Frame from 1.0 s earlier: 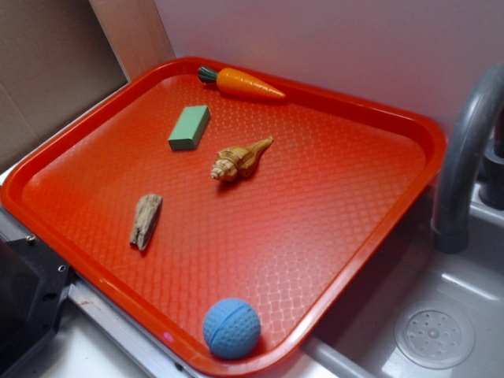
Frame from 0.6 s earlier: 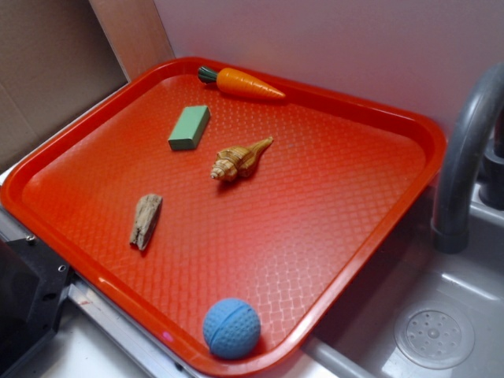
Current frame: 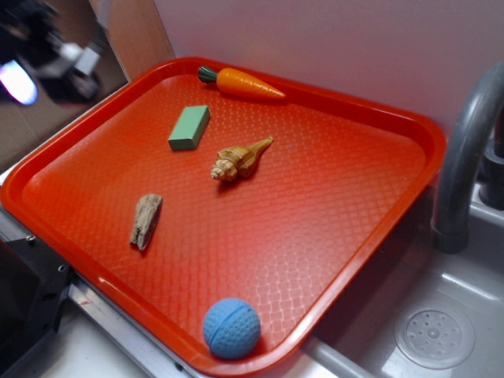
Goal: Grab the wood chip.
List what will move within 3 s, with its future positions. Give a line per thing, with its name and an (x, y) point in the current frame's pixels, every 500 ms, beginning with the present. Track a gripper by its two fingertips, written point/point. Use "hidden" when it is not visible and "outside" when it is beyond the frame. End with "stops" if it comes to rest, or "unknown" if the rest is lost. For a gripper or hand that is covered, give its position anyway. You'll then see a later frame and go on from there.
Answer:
brown wood chip: (146, 221) (146, 222) (149, 226) (152, 229) (121, 188) (81, 136) (41, 84)
robot's right gripper: (40, 92)/(91, 93) (96, 169)/(149, 164) (136, 208)/(187, 210) (155, 228)/(204, 237) (171, 237)/(201, 244) (139, 209)/(160, 222) (79, 56)/(95, 61)

